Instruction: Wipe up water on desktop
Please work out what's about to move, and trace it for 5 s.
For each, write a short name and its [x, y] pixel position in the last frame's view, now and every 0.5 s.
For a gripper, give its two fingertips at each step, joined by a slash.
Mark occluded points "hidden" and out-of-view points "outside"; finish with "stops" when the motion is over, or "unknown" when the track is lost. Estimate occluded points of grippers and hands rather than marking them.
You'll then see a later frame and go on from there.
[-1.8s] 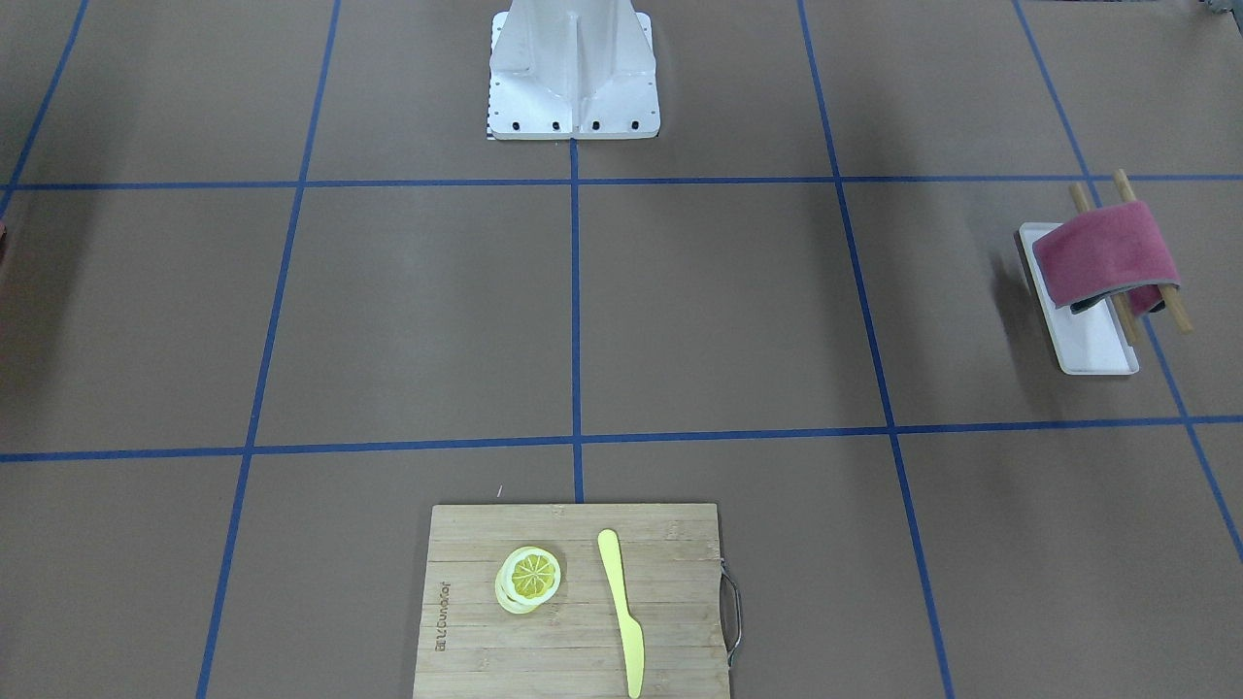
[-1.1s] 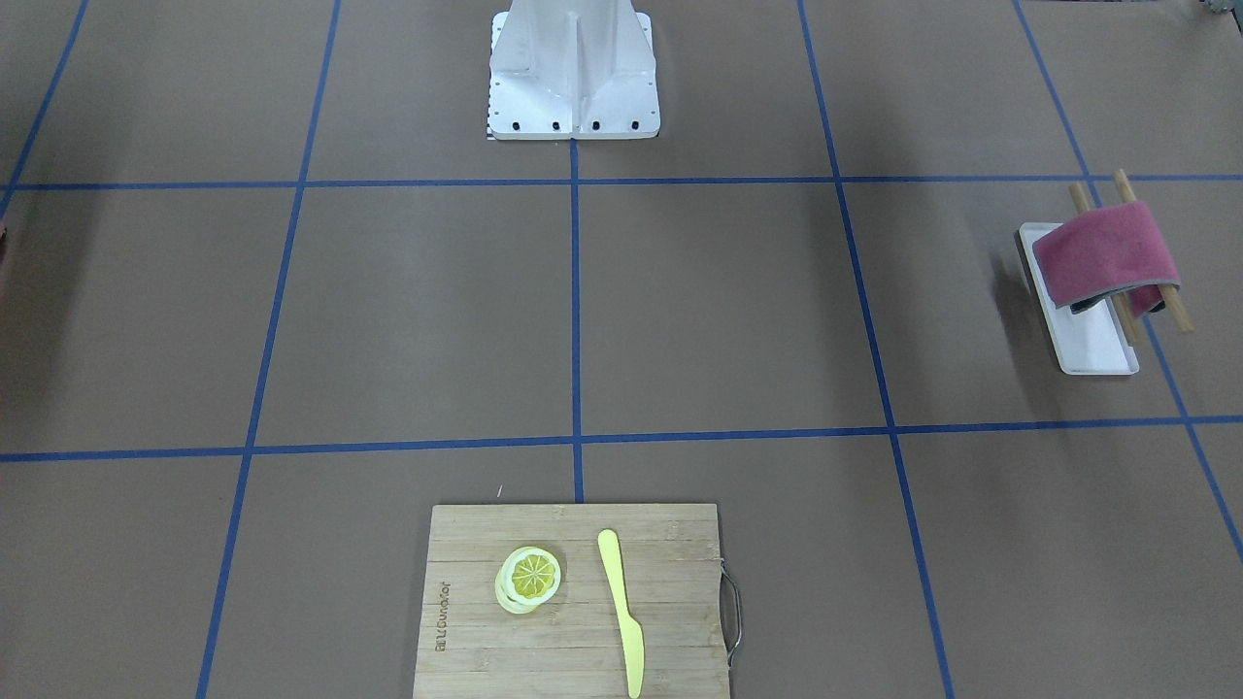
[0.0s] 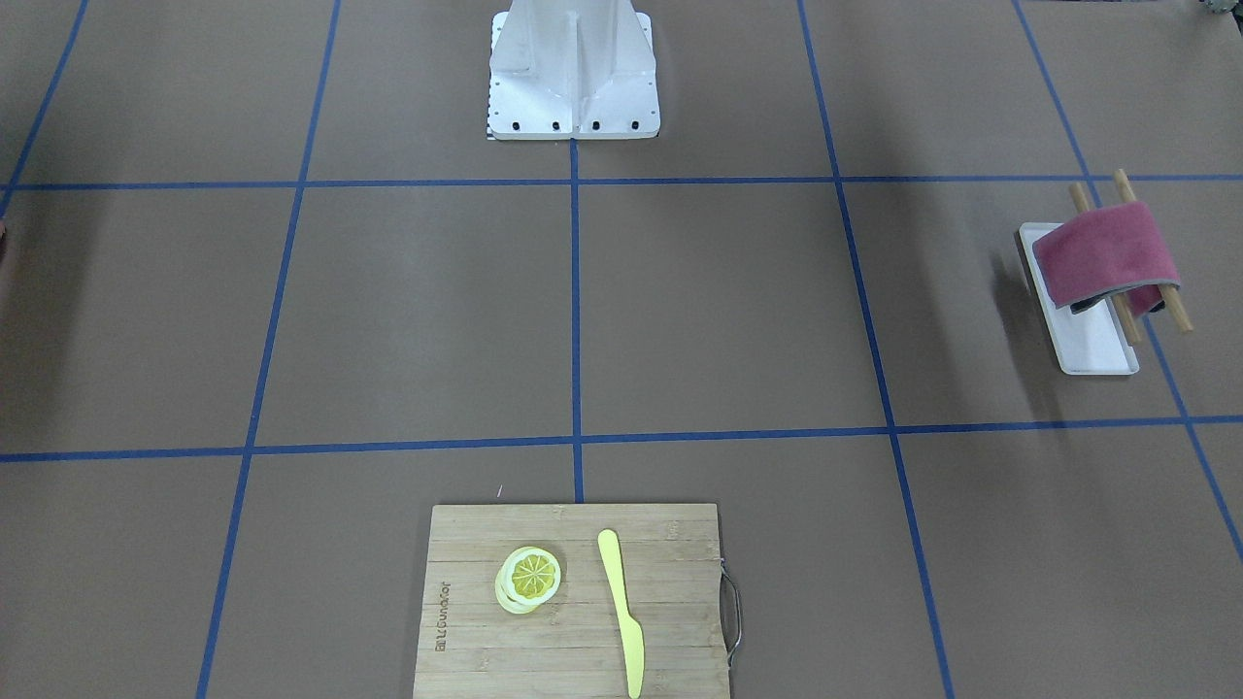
robot's left gripper: outside outside outside/[1236, 229] [1234, 233]/[1184, 226] [1210, 243]/[1163, 234] [1196, 248]/[1162, 241] [1189, 250]/[1156, 243] [1180, 253]/[1151, 246] [1172, 254]/[1151, 249] stops

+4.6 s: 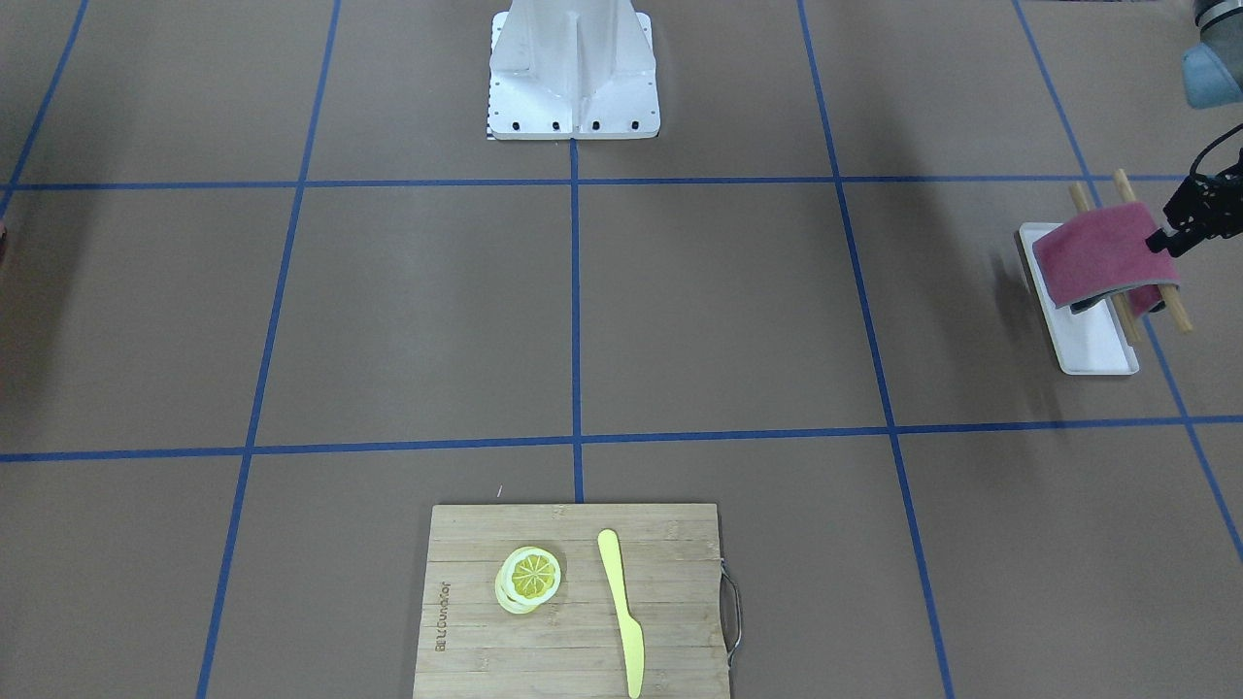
pink cloth: [1105, 256] [1105, 256] [1104, 256] [1103, 255] [1102, 252] [1101, 249] [1084, 266] [1033, 288] [933, 303] [810, 305] [720, 292]
robot's left gripper: [1168, 254]/[1150, 250] [1163, 254]/[1152, 251] [1158, 252]/[1157, 252] [1158, 252]/[1157, 252] [1151, 248]/[1150, 247] [1137, 240]/[1136, 240] [1127, 250]/[1126, 250] [1087, 273]/[1086, 273] [982, 287]/[981, 287] [828, 291]/[827, 291] [723, 278]/[722, 278]
robot's right gripper: outside outside outside outside outside outside outside outside outside [15, 248]/outside [133, 235]/[69, 258]

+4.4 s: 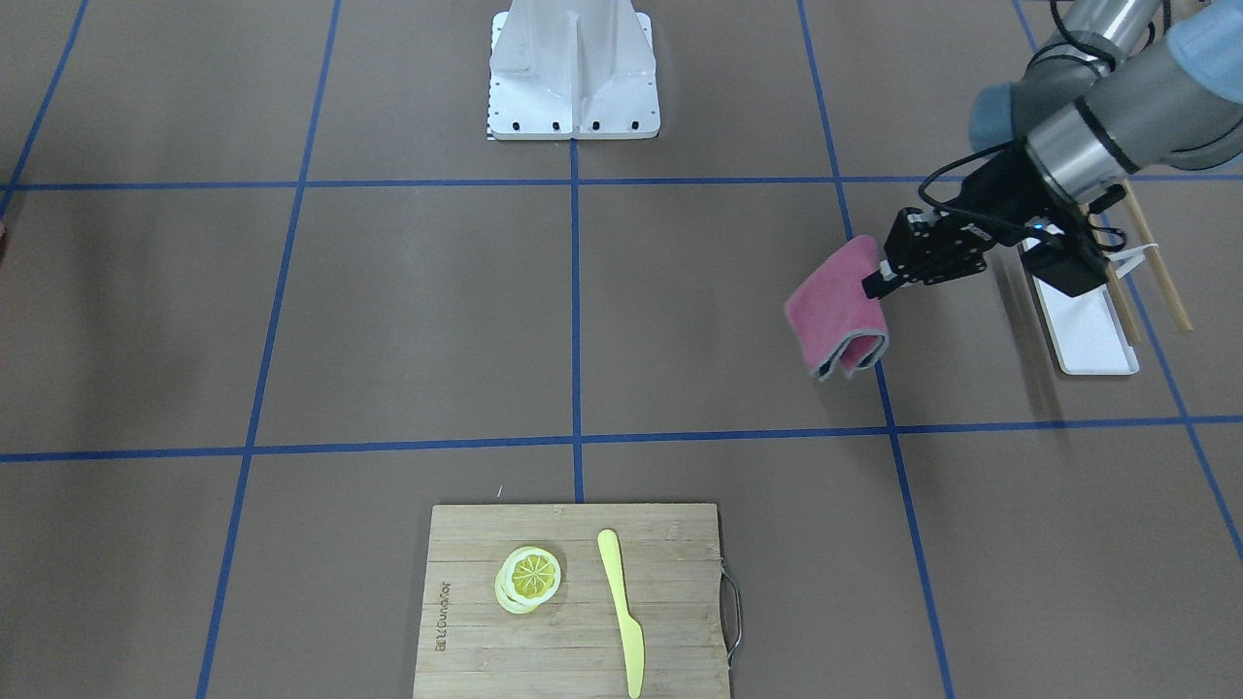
pink cloth: [837, 309] [747, 296] [657, 283] [614, 271] [585, 259] [562, 248] [556, 237] [551, 226] [546, 215] [541, 205] [539, 199]
robot's left gripper: [871, 292]/[870, 292] [753, 282]/[752, 281] [665, 266]/[664, 266] [609, 254]/[608, 253] [590, 245]/[589, 244] [575, 227]/[574, 227] [567, 214]/[566, 213] [565, 204]/[564, 203] [559, 195]/[558, 194] [554, 185]/[553, 185] [551, 182]/[550, 182]
robot's right gripper: outside [96, 236]/[30, 260] [225, 244]/[163, 265] [330, 242]/[269, 263] [389, 223]/[334, 250] [442, 216]/[399, 244] [483, 216]/[449, 249] [502, 235]/[479, 266] [497, 253]/[482, 279] [507, 284]/[501, 299] [521, 281]/[517, 292]

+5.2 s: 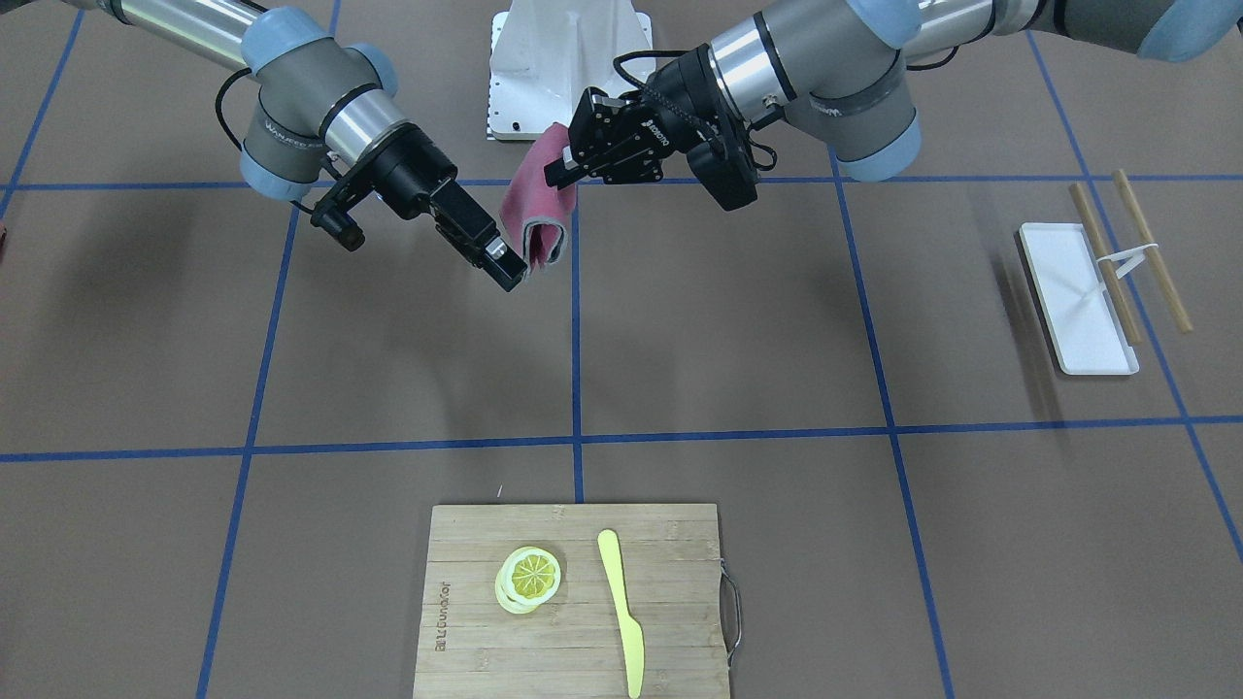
robot's right gripper: [524, 276]/[522, 288] [534, 270]/[532, 281] [537, 269]/[535, 279] [532, 281]/[532, 287] [498, 327]/[487, 325] [470, 347]/[435, 336] [460, 355]/[407, 335] [483, 370]/[422, 345] [502, 356]/[439, 332] [528, 327]/[451, 302] [542, 308]/[462, 282]

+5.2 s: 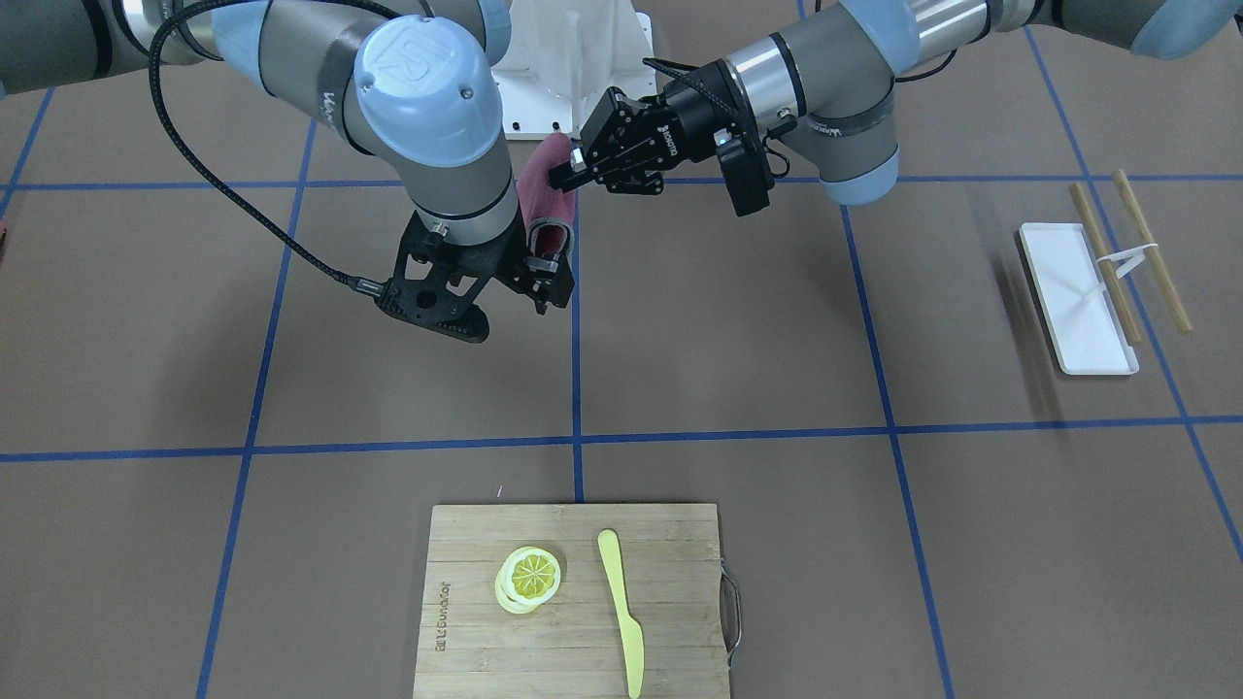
pink cloth: [542, 198] [537, 197] [534, 195] [532, 193] [530, 191] [522, 208] [514, 224] [501, 237] [484, 249] [479, 253] [476, 256]
robot's left gripper: [553, 183]/[552, 182] [546, 176]/[545, 175] [545, 171]/[545, 170] [544, 170]/[544, 169] [546, 172]/[545, 170] [561, 186]/[543, 149] [612, 218]/[580, 157] [735, 259]/[694, 208] [947, 282]/[900, 229] [1138, 302]/[1088, 253] outside
robot's right gripper: [545, 305]/[465, 279] [554, 292]/[481, 269] [540, 280]/[498, 266] [516, 261]/[513, 259] [512, 258]/[508, 256] [511, 256]/[507, 255] [504, 259]/[500, 258] [481, 265]/[477, 263] [464, 278]/[460, 277] [457, 285]/[453, 284] [452, 283]/[448, 282]

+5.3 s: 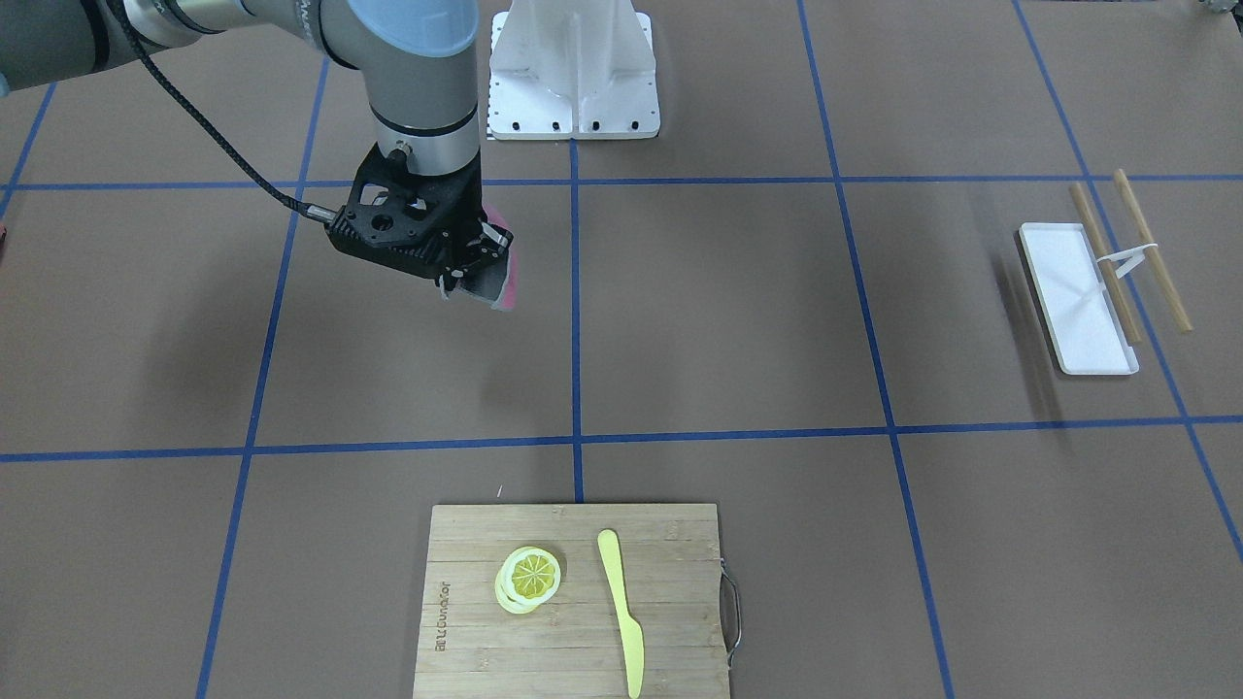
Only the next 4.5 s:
pink cloth: [474, 258] [472, 276] [514, 297] [515, 319] [429, 359] [346, 397] [407, 390] [468, 384] [458, 378] [351, 372]
robot's right gripper: [453, 283]/[449, 282] [462, 300]/[458, 299] [503, 312]/[499, 311] [514, 346]/[511, 345] [426, 379]/[423, 379] [278, 440]/[275, 440] [372, 420]/[369, 419] [498, 408]/[495, 407] [386, 405]/[383, 404] [280, 406]/[276, 404]

